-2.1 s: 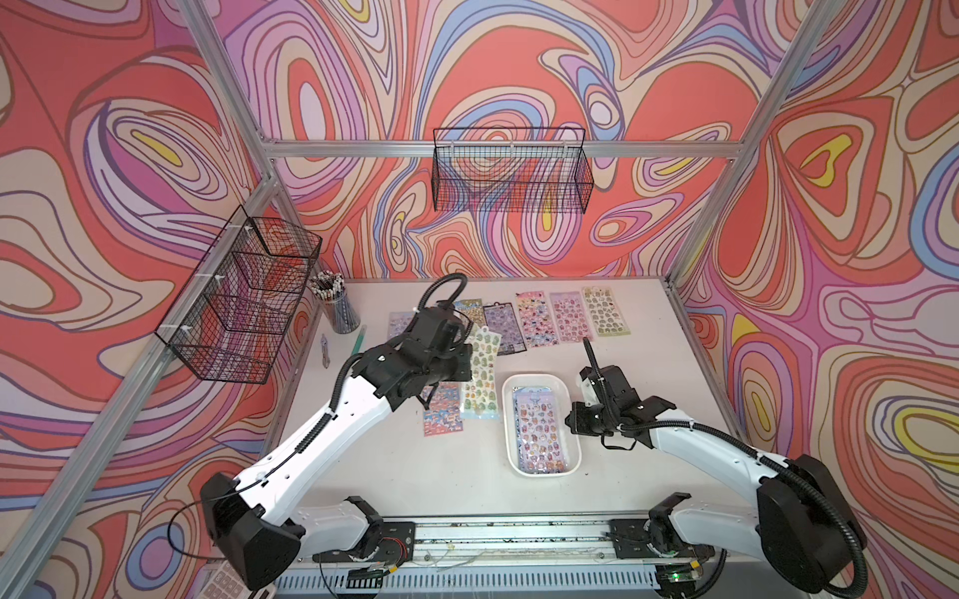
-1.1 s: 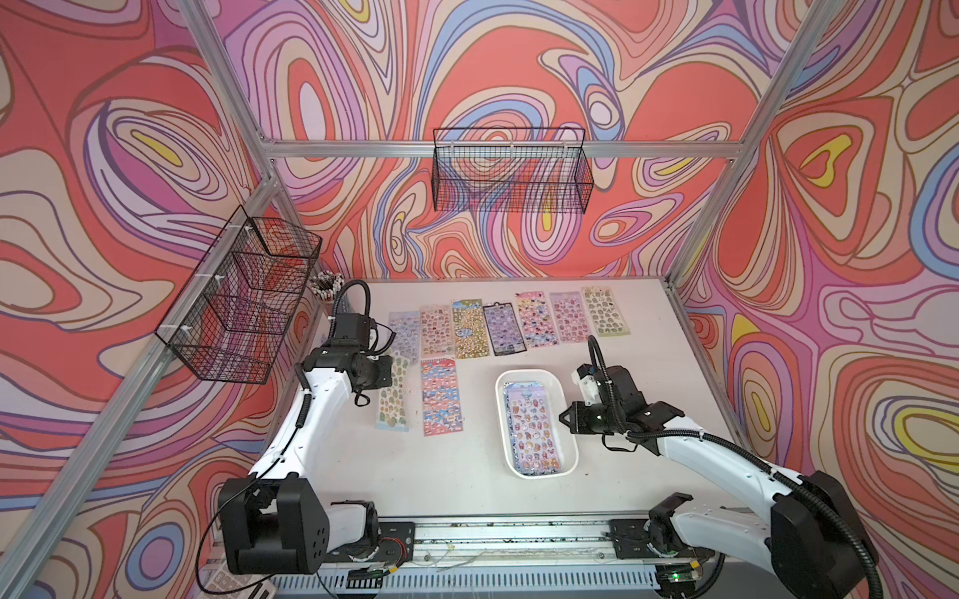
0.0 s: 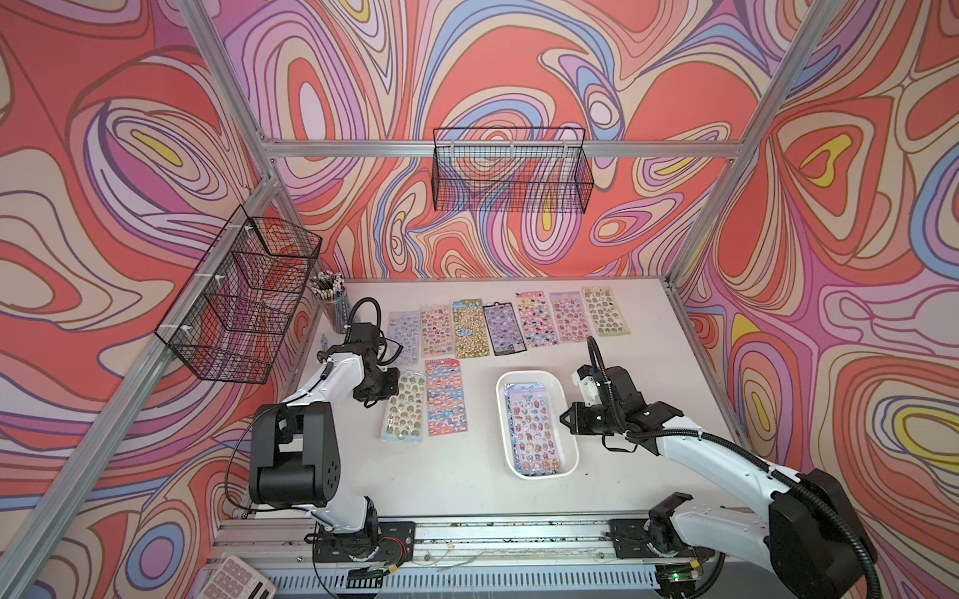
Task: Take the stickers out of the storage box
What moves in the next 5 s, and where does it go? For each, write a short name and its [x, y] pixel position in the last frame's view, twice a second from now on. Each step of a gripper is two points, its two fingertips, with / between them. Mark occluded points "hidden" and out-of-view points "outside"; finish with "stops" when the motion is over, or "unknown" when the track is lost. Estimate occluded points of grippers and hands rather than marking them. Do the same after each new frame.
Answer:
white storage box: [536, 424] [536, 424] [538, 424] [545, 421] [552, 417] stops
pink sticker sheet: [532, 428] [532, 428] [533, 428] [542, 426] [550, 423] [556, 421] [556, 421] [555, 421] [551, 422] stops
robot's left gripper: [390, 395]/[390, 395] [381, 394]/[381, 394] [374, 392]/[390, 389] [416, 342]/[434, 340] [502, 367]/[519, 372] [533, 392]/[548, 398] [539, 401]/[555, 408] [536, 407]/[553, 414] [530, 402]/[545, 409] [528, 402]/[535, 405] [529, 396]/[542, 402]
robot's right gripper: [561, 419]/[561, 419] [561, 419]/[561, 419] [562, 419]/[562, 419] [569, 418]/[569, 418] [575, 414]/[575, 414] stops

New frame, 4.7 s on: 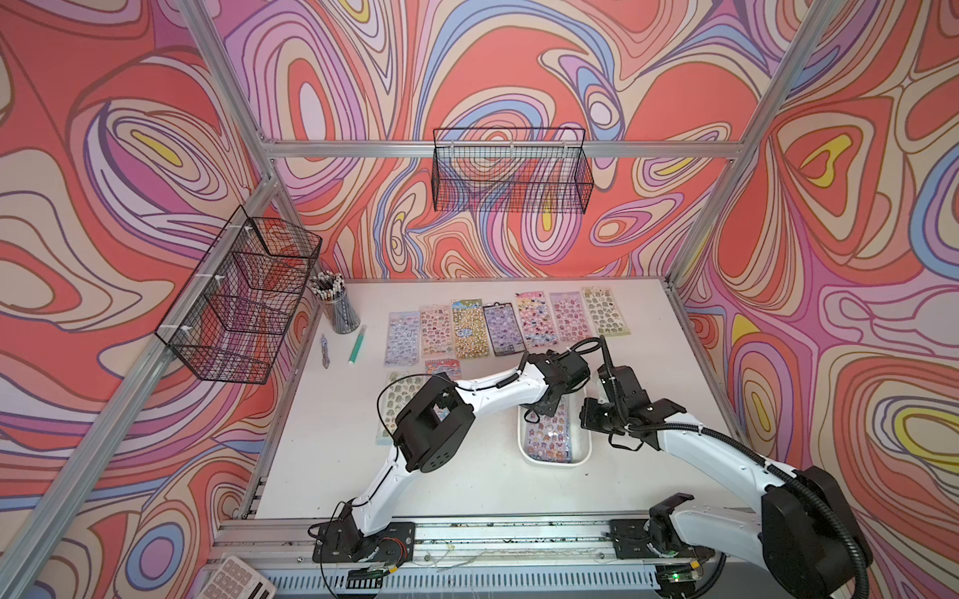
pink sticker sheet: [547, 422] [547, 422] [545, 425] [548, 424] [547, 423] [545, 422] [545, 421] [545, 415] [548, 406] [524, 402] [493, 398]
robot's left gripper: [528, 399]/[535, 402] [527, 400]/[542, 406] [528, 404]/[545, 408] [528, 401]/[552, 406] [531, 401]/[543, 403] [533, 399]/[535, 400] [533, 398]/[533, 398] [535, 390]/[535, 390] [543, 371]/[543, 371] [523, 350]/[523, 350] [475, 372]/[475, 372]

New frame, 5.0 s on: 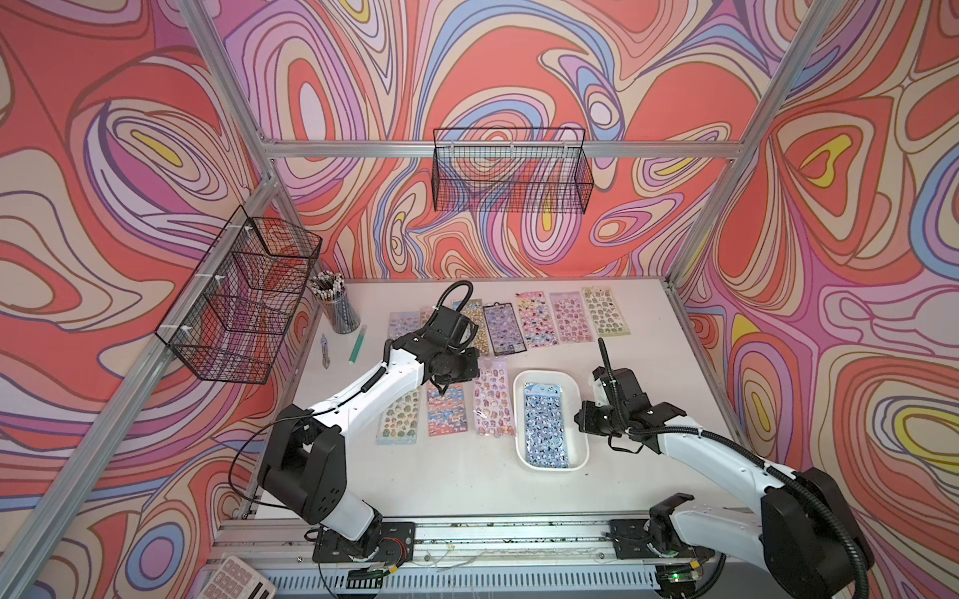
white storage box: [550, 421] [550, 421] [550, 421] [550, 421] [551, 418] [555, 411] [567, 406] [580, 406] stops
blue sticker sheet: [545, 425] [544, 425] [544, 425] [544, 425] [545, 422] [551, 415] [565, 410] [576, 409] stops
robot's left gripper: [475, 372]/[475, 372] [473, 373]/[473, 373] [473, 378]/[473, 378] [467, 373]/[467, 373] [462, 369]/[473, 367] [479, 357]/[492, 357] [518, 358]/[532, 361] [553, 373]/[567, 378] [566, 382]/[584, 390] [560, 387]/[582, 398] [557, 386]/[578, 396]
robot's right gripper: [576, 419]/[576, 419] [575, 419]/[575, 419] [574, 419]/[575, 419] [574, 419]/[575, 419] [574, 419]/[575, 419] [583, 406]/[583, 406] [597, 404]/[598, 404] [609, 412]/[609, 412] stops

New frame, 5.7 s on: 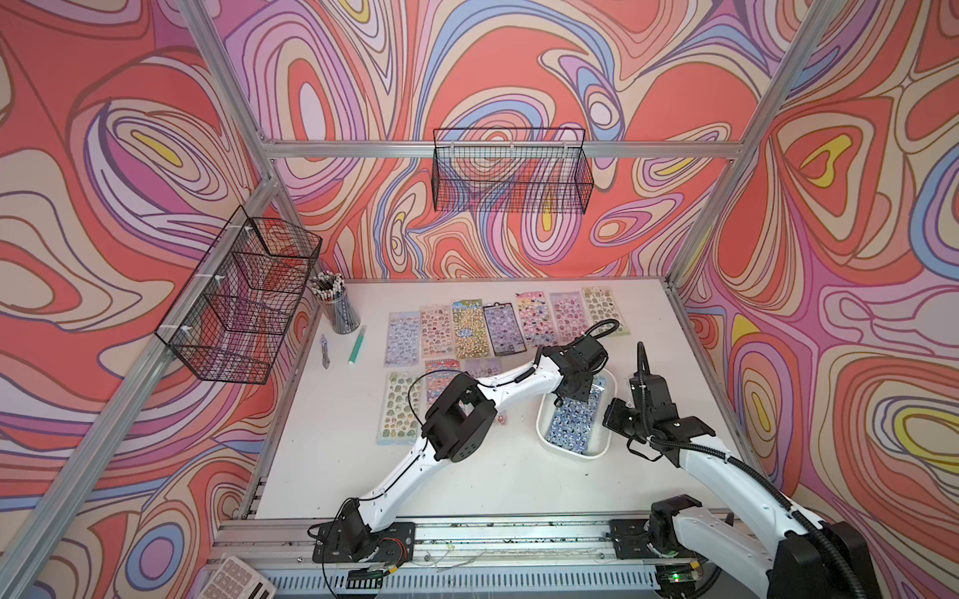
robot's left gripper: [565, 388]/[583, 393] [566, 388]/[575, 391] [560, 391]/[573, 395] [558, 386]/[577, 390] [556, 382]/[575, 386] [559, 381]/[570, 383] [562, 381]/[567, 382] [564, 378]/[569, 380] [567, 368]/[573, 369] [571, 368]/[577, 369] [567, 375]/[572, 377]

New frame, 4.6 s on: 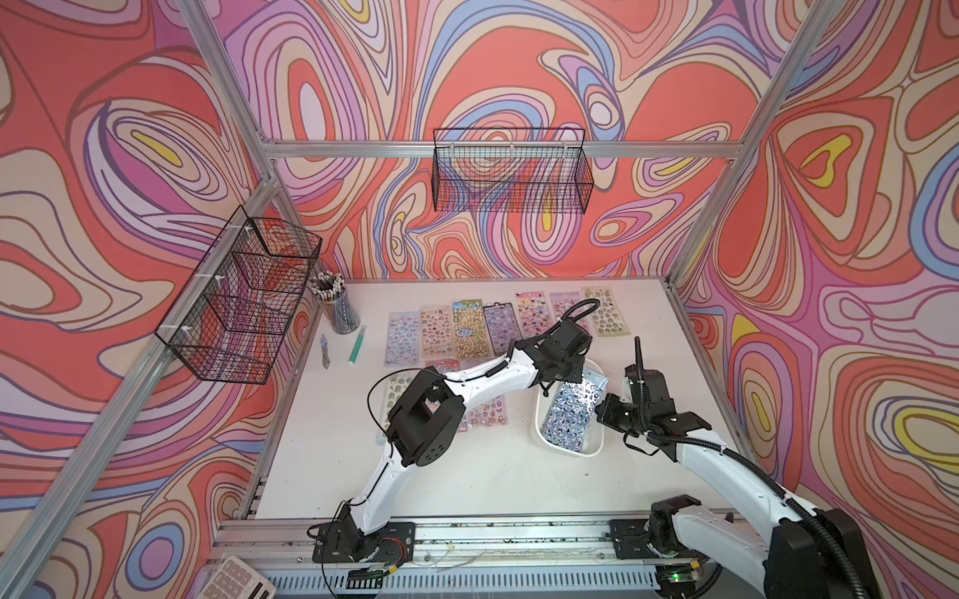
robot's left gripper: [571, 369]/[577, 370] [568, 374]/[574, 375] [570, 373]/[580, 376] [557, 371]/[575, 376] [550, 379]/[569, 386] [551, 383]/[568, 389] [558, 385]/[565, 387] [561, 385]/[562, 386] [549, 384]/[566, 390] [545, 393]/[563, 400] [547, 399]/[566, 404]

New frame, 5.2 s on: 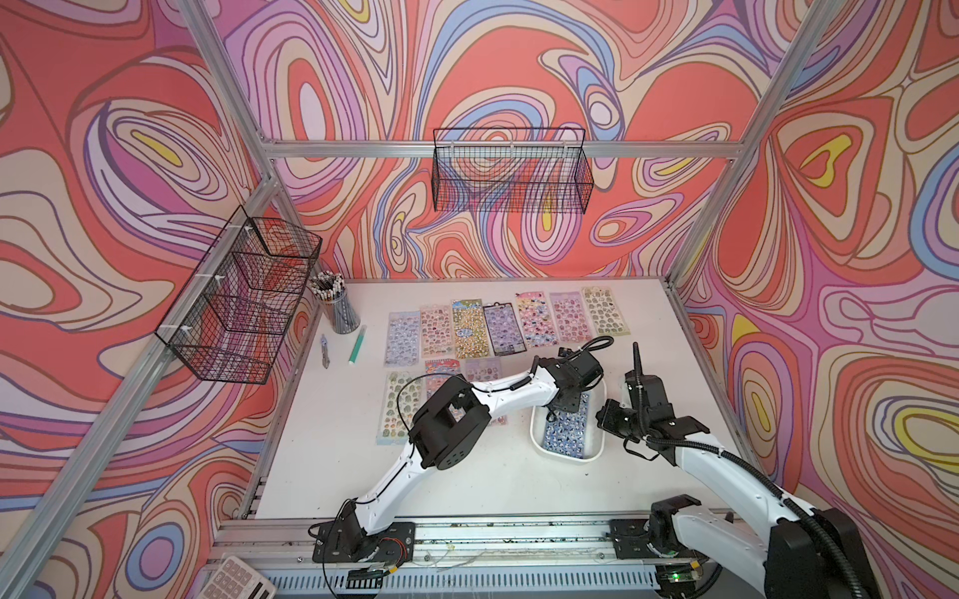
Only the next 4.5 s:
white storage box: [568, 412] [569, 412] [569, 411] [569, 411] [570, 410] [571, 408] [571, 407] [576, 409] [585, 410] [589, 410]
robot's left gripper: [549, 399]/[567, 403] [556, 397]/[562, 398] [562, 397]/[562, 397] [563, 396]/[563, 396] [557, 388]/[557, 388] [539, 380]/[547, 382] [525, 396]/[543, 398] [546, 410]/[562, 411] [551, 396]/[570, 398] [568, 375]/[588, 380]
robot's right gripper: [598, 415]/[599, 415] [599, 415]/[599, 415] [599, 415]/[599, 415] [596, 414]/[596, 415] [598, 415]/[599, 415] [597, 408]/[604, 411] [599, 377]/[617, 384] [589, 386]/[607, 392] [610, 379]/[629, 387] [619, 398]/[633, 406]

